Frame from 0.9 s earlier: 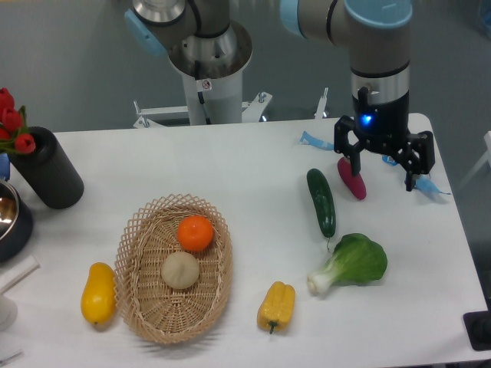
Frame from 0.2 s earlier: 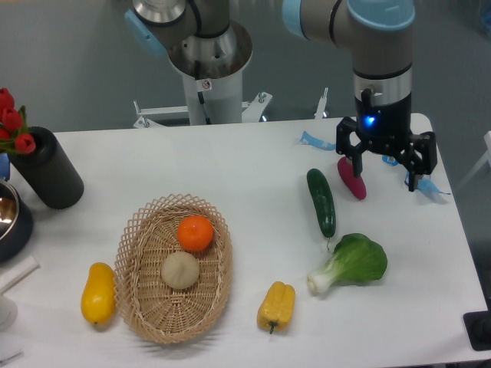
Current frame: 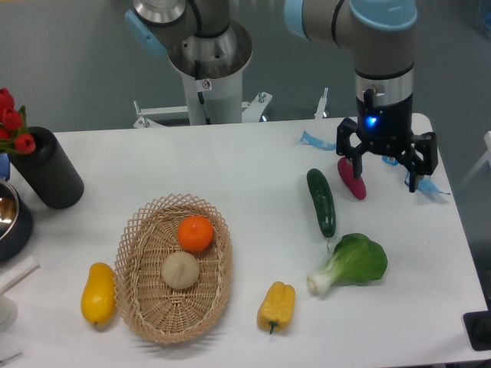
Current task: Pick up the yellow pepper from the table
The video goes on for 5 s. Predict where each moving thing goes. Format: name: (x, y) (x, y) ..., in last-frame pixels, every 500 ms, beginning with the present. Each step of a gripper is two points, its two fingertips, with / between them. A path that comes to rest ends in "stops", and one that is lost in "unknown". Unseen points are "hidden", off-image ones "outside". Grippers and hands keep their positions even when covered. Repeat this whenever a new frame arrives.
gripper: (411, 188)/(360, 176) (417, 188)/(364, 179) (404, 204)/(352, 195) (374, 243)/(323, 238) (339, 277)/(292, 266) (319, 289)/(275, 277) (312, 304)/(270, 290) (306, 308)/(264, 293) (296, 311)/(256, 295) (292, 311)/(257, 297) (279, 309)/(270, 305)

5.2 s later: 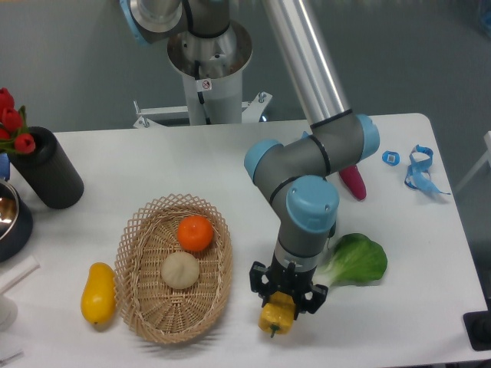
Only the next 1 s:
yellow bell pepper: (278, 311) (316, 290) (354, 268)
gripper: (283, 311)/(274, 308) (333, 295)/(321, 291) (365, 267)/(352, 265)

